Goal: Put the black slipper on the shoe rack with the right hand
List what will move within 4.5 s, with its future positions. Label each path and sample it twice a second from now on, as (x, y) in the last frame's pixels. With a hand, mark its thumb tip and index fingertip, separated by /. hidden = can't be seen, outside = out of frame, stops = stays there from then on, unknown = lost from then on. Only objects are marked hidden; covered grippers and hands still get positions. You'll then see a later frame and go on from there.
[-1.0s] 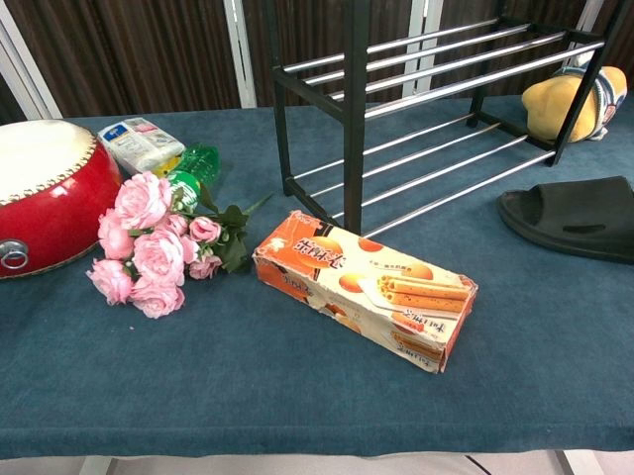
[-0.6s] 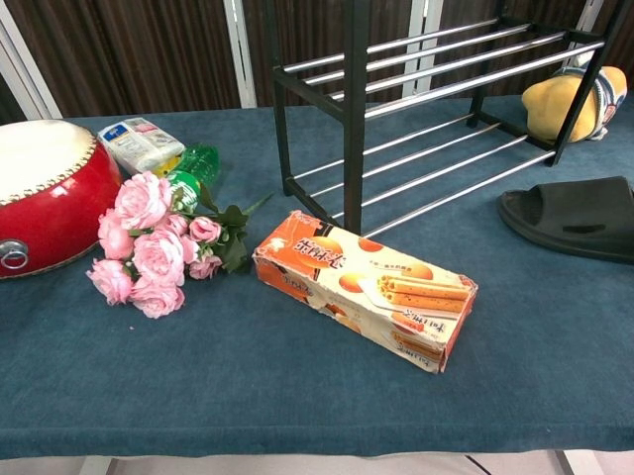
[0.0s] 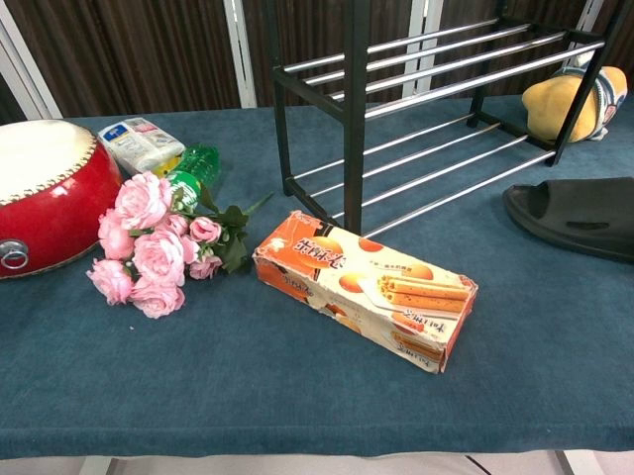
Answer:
black slipper: (597, 218) (600, 166) (532, 150) (458, 140) (442, 136) (429, 150) (429, 150) (426, 150) stops
right robot hand: outside outside (549, 187)/(553, 151) (468, 173)/(476, 142) (448, 166)/(461, 137) (446, 169)/(463, 125) (449, 171)/(463, 124) (458, 178)/(470, 129) (468, 184)/(473, 131) (493, 185)/(491, 125)

